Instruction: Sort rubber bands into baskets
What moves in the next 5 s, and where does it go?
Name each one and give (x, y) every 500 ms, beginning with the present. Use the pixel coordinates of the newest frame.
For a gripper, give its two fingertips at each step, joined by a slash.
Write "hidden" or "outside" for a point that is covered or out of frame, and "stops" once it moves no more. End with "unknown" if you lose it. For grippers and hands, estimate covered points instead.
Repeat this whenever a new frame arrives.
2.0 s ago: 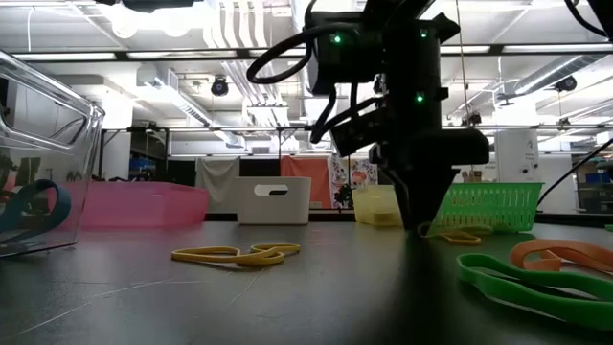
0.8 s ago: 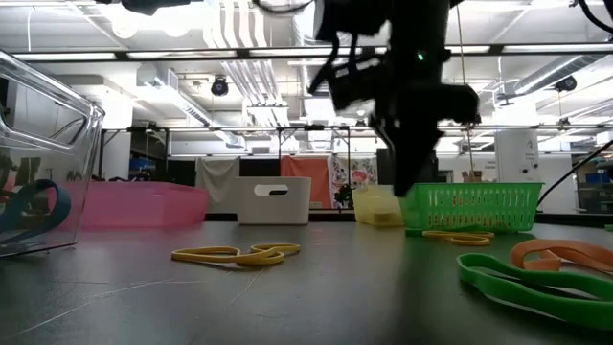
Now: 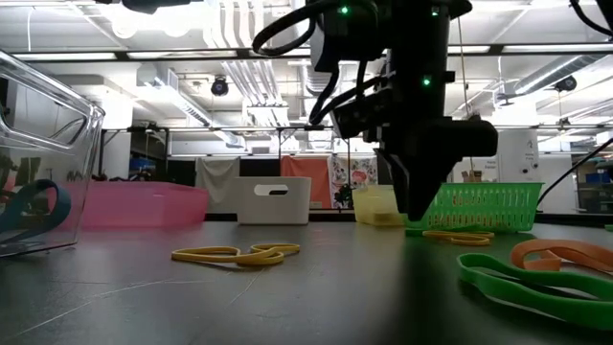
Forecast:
green rubber band: (437, 231) (437, 231) (437, 231) (433, 232) (433, 232) (377, 191) (321, 150) (276, 125) (280, 165) hidden hidden
left gripper: outside outside outside outside (201, 13)/(202, 10) (203, 9)/(203, 6) (204, 5)/(205, 3) (205, 2)/(206, 0) (204, 2)/(205, 0) (204, 22)/(209, 19) (210, 79)/(230, 78)
right gripper: (401, 213)/(415, 220) (400, 227)/(414, 237) (409, 235)/(415, 238) (338, 161)/(343, 162) (395, 207)/(405, 211) (348, 168)/(356, 171) (301, 128)/(307, 131) (265, 105)/(269, 108) (275, 146)/(279, 149) (296, 112)/(305, 121) (341, 57)/(348, 73)

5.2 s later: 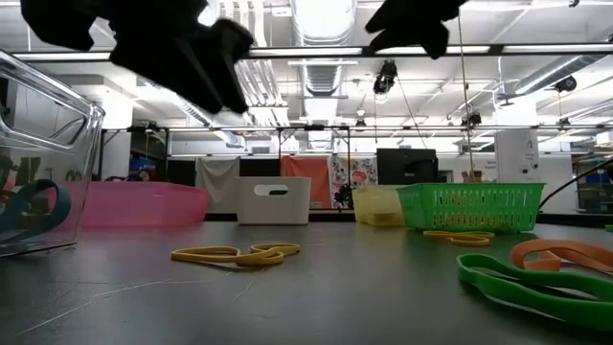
yellow rubber band: (237, 254) (237, 254) (240, 255) (238, 236) (218, 139) (178, 144) (150, 163) hidden hidden hidden hidden
left gripper: (215, 112)/(243, 112) (245, 194)/(275, 191) (240, 256)/(267, 249) (249, 234)/(257, 230) (216, 124)/(221, 121) (176, 127)/(180, 126) (178, 127)/(182, 126) (221, 89)/(226, 87) (228, 73)/(231, 70) stops
right gripper: (366, 30)/(371, 49) (368, 35)/(375, 59) (373, 20)/(378, 50) (380, 13)/(384, 45) (376, 25)/(383, 48) (368, 46)/(379, 60) (360, 63)/(375, 73) (390, 85)/(409, 102) (469, 130)/(488, 151) (541, 174)/(551, 190) (611, 218)/(611, 228)

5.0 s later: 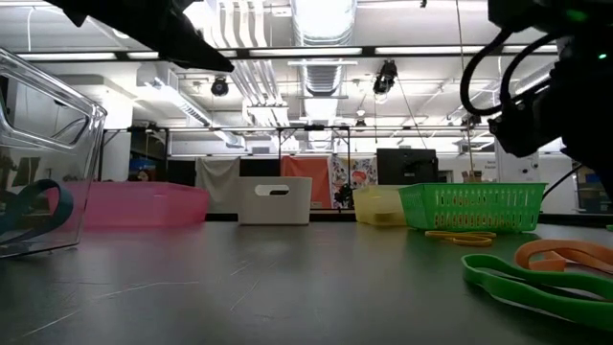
left gripper: (231, 72)/(235, 69) (226, 73)/(230, 70) (221, 75)/(224, 72) (216, 77)/(219, 73) (216, 80)/(220, 76) (216, 84)/(220, 80) (220, 75)/(225, 71) (222, 74)/(227, 69) (224, 74)/(228, 69) (226, 71)/(231, 66) (233, 75)/(237, 70)
right gripper: (611, 218)/(611, 228) (501, 188)/(502, 196) (388, 158)/(390, 164) (276, 127)/(279, 131) (292, 127)/(299, 133) (308, 127)/(319, 135) (449, 109)/(455, 113) (572, 111)/(582, 114) (611, 191)/(611, 195) (611, 168)/(611, 172) outside

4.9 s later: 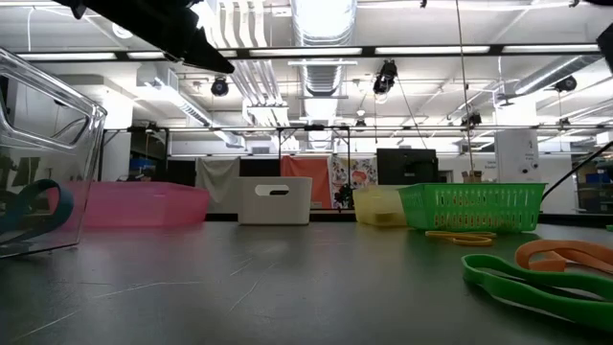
green rubber band: hidden hidden (553, 122) (428, 101) (346, 89) (329, 92) (318, 96) (310, 101) (296, 119) hidden hidden
left gripper: (231, 74)/(235, 69) (240, 79)/(244, 74) (247, 85)/(256, 79) (245, 96)/(276, 83) (250, 106)/(293, 85) (264, 112)/(308, 82) (272, 115)/(317, 80) (276, 113)/(313, 85) (293, 108)/(296, 104) (286, 116)/(290, 112) (279, 123)/(284, 120)
right gripper: outside outside (527, 106)/(533, 109) (413, 82)/(417, 86) (338, 69)/(341, 74) (323, 74)/(325, 79) (312, 76)/(320, 85) (313, 79)/(345, 100) (316, 81)/(345, 97) (325, 77)/(348, 91) (335, 73)/(352, 86)

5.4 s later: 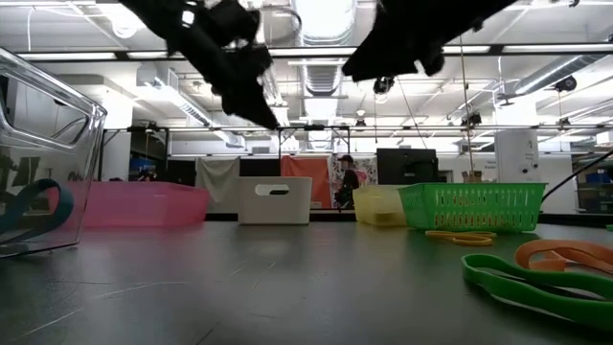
yellow rubber band: (460, 237) (460, 237) (460, 237) (460, 236) (460, 235) (406, 197) (315, 134) (257, 105) (249, 125) (201, 142) hidden
left gripper: (273, 129)/(279, 127) (261, 87)/(265, 81) (257, 94)/(261, 87) (261, 104)/(265, 98) (263, 99)/(266, 93) (256, 100)/(266, 89) (242, 104)/(266, 87) (235, 110)/(261, 92) (237, 118)/(249, 110) (196, 128)/(199, 127) (163, 140)/(169, 140)
right gripper: (342, 70)/(354, 81) (414, 134)/(429, 148) (444, 199)/(466, 203) (431, 220)/(452, 222) (438, 226)/(449, 228) (391, 187)/(396, 189) (307, 116)/(311, 120) (261, 76)/(266, 81) (270, 81)/(282, 87) (280, 92)/(299, 98) (286, 104)/(305, 109)

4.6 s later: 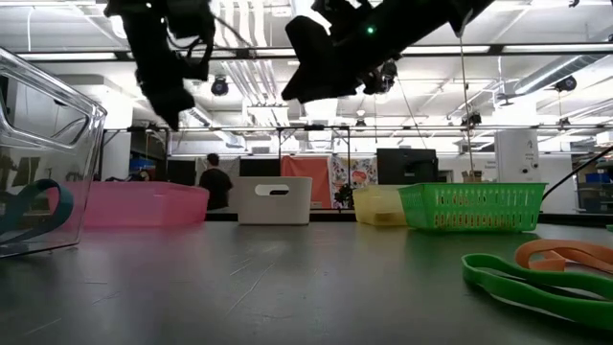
left gripper: (175, 131)/(178, 130) (160, 142)/(167, 143) (187, 120)/(194, 118) (230, 81)/(234, 76) (226, 72)/(230, 67) (230, 70)/(234, 64) (235, 63)/(239, 54) (236, 56)/(242, 46) stops
right gripper: (282, 97)/(302, 103) (287, 106)/(306, 111) (397, 113)/(413, 114) (558, 129)/(569, 128) (611, 188)/(611, 193) (611, 225)/(611, 230) outside outside outside outside outside

